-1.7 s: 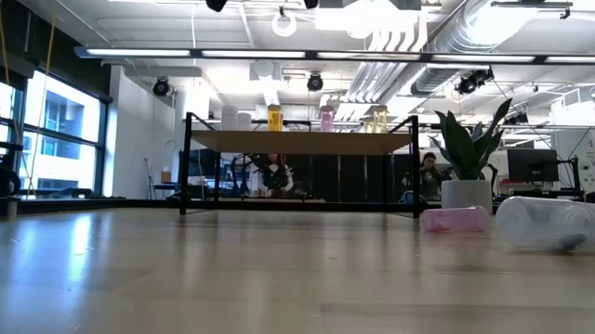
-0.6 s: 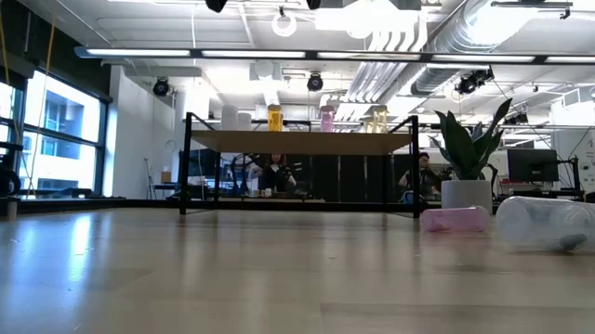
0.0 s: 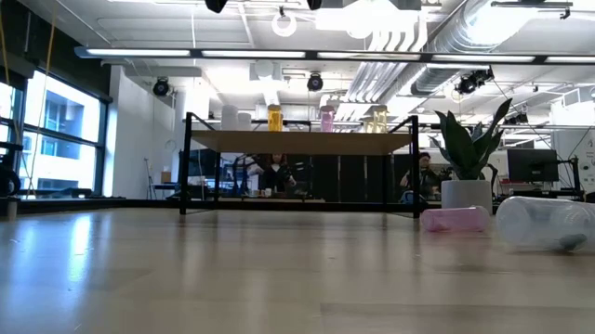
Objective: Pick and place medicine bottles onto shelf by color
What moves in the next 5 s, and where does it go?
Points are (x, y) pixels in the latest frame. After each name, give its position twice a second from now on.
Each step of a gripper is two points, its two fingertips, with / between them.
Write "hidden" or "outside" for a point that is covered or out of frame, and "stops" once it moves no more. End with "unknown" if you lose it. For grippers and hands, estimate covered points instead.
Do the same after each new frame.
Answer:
pale yellow bottle: hidden hidden hidden hidden hidden (393, 46) (390, 68) (384, 101) (384, 107) (383, 114) (383, 118)
robot's right gripper: outside outside outside outside outside (399, 6)/(402, 11) (387, 54)/(389, 59) (377, 92)/(380, 94) (380, 99)/(383, 101) (377, 103)/(381, 105) (377, 105)/(381, 107)

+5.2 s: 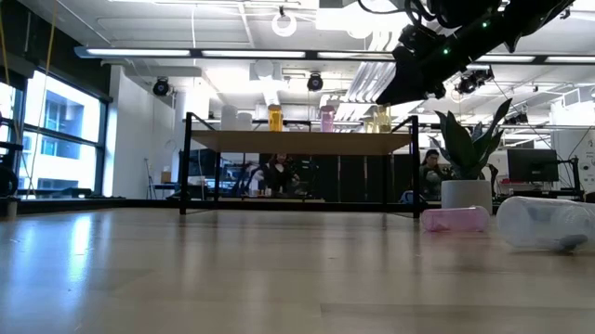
robot's right gripper: (376, 104)/(381, 106) (373, 109)/(377, 110) (372, 107)/(377, 110) (376, 101)/(381, 105) (377, 106)/(383, 109) (375, 107)/(381, 110) (373, 107)/(383, 111) (372, 105)/(382, 109) (370, 97)/(380, 102) (375, 77)/(384, 84) (376, 42)/(383, 51)

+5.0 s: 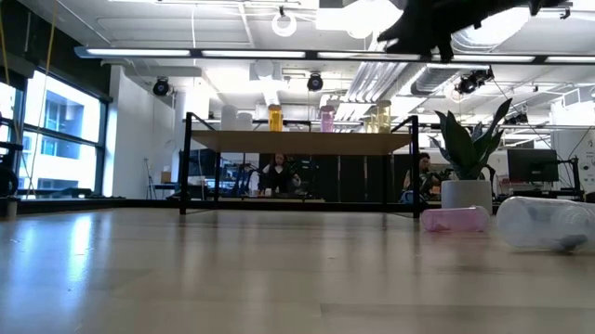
clear plastic bottle: (550, 224) (550, 224) (550, 224) (550, 224) (550, 224) (553, 224) (539, 205) (419, 110) (321, 35) hidden hidden
robot's left gripper: outside (196, 5)/outside (197, 6)/outside (197, 7)/outside (197, 5)/outside (197, 5)/outside (196, 3)/outside outside outside outside outside
robot's right gripper: (376, 42)/(383, 51) (382, 23)/(390, 38) (440, 49)/(443, 70) (525, 73)/(497, 102) (580, 165)/(528, 178) outside/(550, 241) outside (416, 117)/(405, 128) (295, 33)/(293, 39) (281, 9)/(275, 4) outside

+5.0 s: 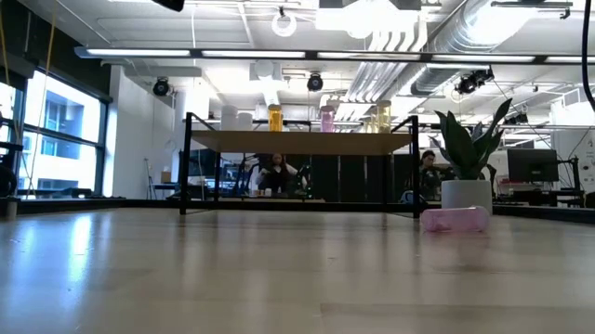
robot's left gripper: outside outside outside outside outside outside outside (248, 16)/(252, 5) (243, 21)/(249, 14) stops
robot's right gripper: outside outside outside outside outside outside (294, 0)/outside (286, 13)/(302, 12) outside outside outside

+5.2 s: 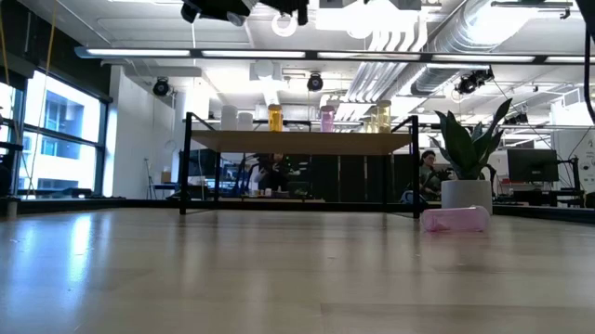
clear plastic bottle: (243, 7) (244, 5) (244, 3) (244, 3) (244, 4) (248, 13) (251, 22) (255, 31) (256, 32) stops
robot's left gripper: (243, 19)/(248, 14) (244, 15)/(250, 10) (245, 13)/(250, 9) (245, 13)/(250, 10) (244, 15)/(250, 11) (232, 25)/(240, 17) (199, 36)/(208, 35) (194, 89)/(205, 92) (193, 107)/(208, 103) (198, 116)/(215, 111) (206, 124)/(223, 120)
robot's right gripper: outside outside/(251, 1) outside outside outside outside/(246, 7) (245, 6)/(250, 13) (249, 19)/(255, 25) (249, 20)/(255, 27) stops

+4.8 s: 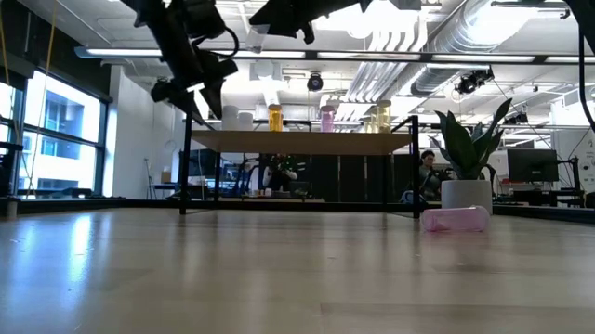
clear plastic bottle: (257, 33) (259, 37) (259, 38) (259, 38) (259, 38) (259, 38) (259, 40) (259, 45) (263, 53) (260, 63) (251, 73)
white bottle: (230, 119) (235, 119) (236, 119) (236, 119) (238, 119) (243, 119) stops
robot's left gripper: (201, 123)/(218, 118) (209, 123)/(225, 118) (205, 112)/(222, 106) (208, 102)/(220, 99) (214, 117)/(223, 115) (223, 116)/(232, 113) (222, 110)/(231, 107) (209, 53)/(217, 48) outside outside outside
robot's right gripper: (251, 22)/(257, 29) (253, 25)/(259, 31) (253, 26)/(259, 32) (253, 26)/(259, 32) (253, 26)/(259, 32) (253, 26)/(259, 32) (253, 27)/(259, 33) (250, 32)/(256, 39) (252, 38)/(260, 47) (251, 63)/(262, 70) (239, 43)/(249, 51)

